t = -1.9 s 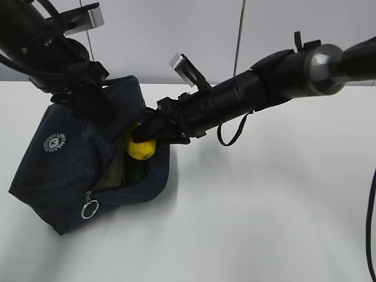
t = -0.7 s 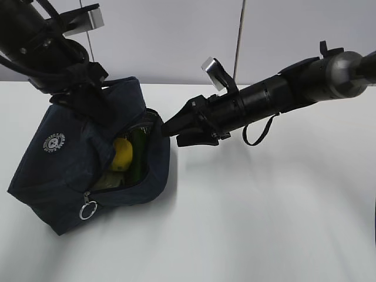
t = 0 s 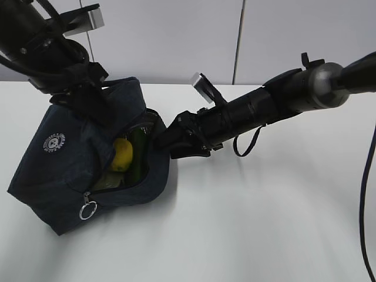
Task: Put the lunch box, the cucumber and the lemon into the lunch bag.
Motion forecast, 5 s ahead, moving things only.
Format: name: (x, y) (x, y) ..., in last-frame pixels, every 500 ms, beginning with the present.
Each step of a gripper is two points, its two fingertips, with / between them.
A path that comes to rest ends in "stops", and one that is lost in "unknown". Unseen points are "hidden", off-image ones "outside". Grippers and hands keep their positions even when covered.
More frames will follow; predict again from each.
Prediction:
navy lunch bag: (93, 157) (92, 157) (91, 157) (135, 140) (163, 128) (172, 134) (181, 140) (191, 147) (187, 148) (182, 148) (182, 148)
yellow lemon: (120, 155) (119, 156) (111, 156) hidden hidden hidden hidden hidden hidden hidden hidden
green cucumber: (137, 157) (136, 160) (131, 163) (154, 136) hidden hidden hidden hidden hidden hidden hidden
pale lunch box: (107, 169) (106, 171) (103, 174) (141, 151) (175, 137) (182, 142) (189, 146) (197, 150) hidden hidden hidden
robot's left gripper: (107, 123)/(109, 123) (107, 123)/(109, 123) (107, 125)/(109, 125) (119, 98)/(121, 98) (151, 91)/(153, 91) (176, 103)/(178, 103) (174, 109)/(176, 109) (176, 120)/(178, 120) (168, 122)/(177, 123) (133, 102)/(149, 105) (93, 46)/(110, 49)
robot's right gripper: (155, 146)/(169, 154) (158, 151)/(160, 151) (152, 141)/(152, 141) (175, 105)/(175, 105) (198, 84)/(198, 84) (223, 96)/(223, 96) (225, 99)/(225, 99) (226, 100)/(226, 100) (216, 91)/(222, 94) (211, 70)/(220, 76) outside

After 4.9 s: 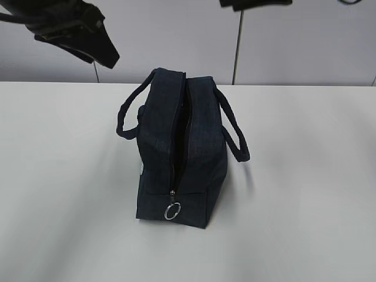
robot's left gripper: (96, 56)/(113, 60) outside (26, 3)/(47, 7) outside/(16, 29) outside/(15, 33) outside/(16, 44) (1, 40)/(18, 43) (2, 39)/(19, 43) stops
robot's right gripper: outside outside outside (340, 184)/(347, 169) (319, 197)/(325, 185) (304, 199)/(311, 188) (263, 216)/(270, 206) (193, 228)/(205, 218) (139, 241)/(159, 230) (147, 222)/(172, 217) (148, 218)/(174, 222)

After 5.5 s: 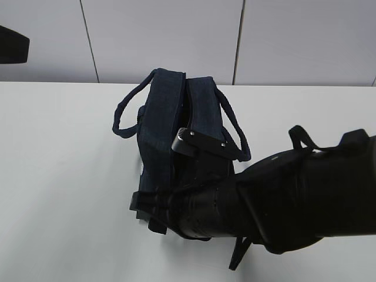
robot's left gripper: (6, 46)/(21, 49) (6, 48)/(21, 51) (7, 52)/(21, 55) (7, 56)/(21, 59) (8, 59)/(22, 62) (9, 63)/(23, 66) (11, 63)/(24, 66) (11, 65)/(24, 68) (11, 66)/(24, 69) (11, 67)/(24, 70) (11, 70)/(24, 73)
robot's right gripper: (145, 218)/(170, 223) (159, 209)/(183, 214) (149, 202)/(173, 208) (156, 204)/(166, 206) (150, 207)/(162, 210) (152, 201)/(171, 209) (156, 207)/(170, 213) (158, 213)/(165, 216) (171, 195)/(171, 195) (172, 198)/(172, 198) (161, 217)/(177, 213)

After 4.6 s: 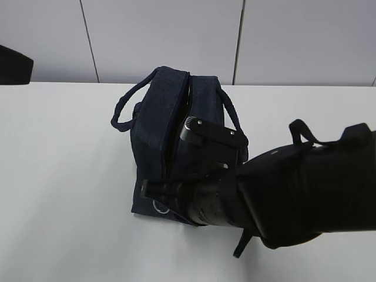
robot's left gripper: (11, 67)/(24, 71) (11, 70)/(24, 74) (11, 74)/(24, 79) (11, 77)/(24, 81) (11, 79)/(23, 84) (11, 80)/(23, 85) stops
robot's right gripper: (172, 203)/(172, 203) (160, 218)/(178, 212) (158, 224)/(177, 208) (152, 235)/(169, 215) (150, 237)/(167, 219) (173, 227)/(192, 215) (169, 218)/(179, 218) (168, 204)/(181, 204) (172, 205)/(185, 203) (169, 198)/(182, 196) (163, 210)/(177, 206)

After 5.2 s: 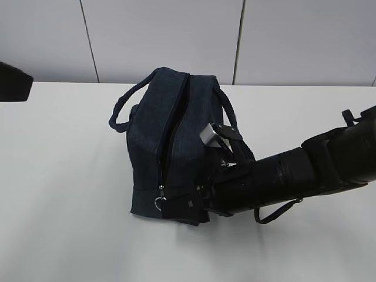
navy lunch bag: (175, 145) (176, 145) (176, 145) (176, 145) (174, 145) (173, 145) (169, 143) (168, 142) (168, 141) (166, 142) (161, 144)
robot's left gripper: (11, 81)/(23, 87) (11, 81)/(23, 87) (9, 82)/(21, 88) (8, 82)/(20, 89) (8, 82)/(20, 89) (7, 82)/(20, 89) (11, 98)/(23, 105) (15, 113)/(27, 121) (15, 107)/(28, 114) (16, 108)/(29, 115) (26, 118)/(39, 125)
robot's right gripper: (162, 212)/(177, 207) (159, 212)/(173, 208) (157, 210)/(171, 206) (162, 211)/(177, 207) (158, 212)/(173, 208) (153, 210)/(169, 205) (151, 210)/(155, 209) (149, 201)/(149, 201) (130, 205)/(130, 205) (125, 187)/(125, 187) (122, 169)/(122, 169)

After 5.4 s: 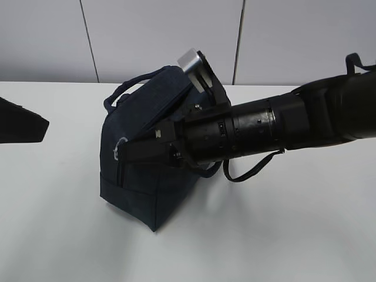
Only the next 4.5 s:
navy lunch bag: (157, 146) (153, 146) (153, 146) (150, 149) stops
robot's left gripper: (28, 123)/(41, 130) (29, 124)/(41, 131) (48, 145)/(62, 153) (82, 152)/(94, 166) (81, 149)/(93, 166) (53, 129)/(67, 145) (52, 144)/(65, 159) (47, 154)/(60, 168) (3, 132)/(19, 142) outside
robot's right gripper: (118, 153)/(118, 153) (118, 132)/(118, 132) (121, 130)/(121, 130) (134, 121)/(134, 121) (128, 120)/(128, 120) (100, 146)/(100, 146) (124, 107)/(124, 107) (114, 181)/(114, 181) (112, 141)/(112, 141) (91, 193)/(85, 167)

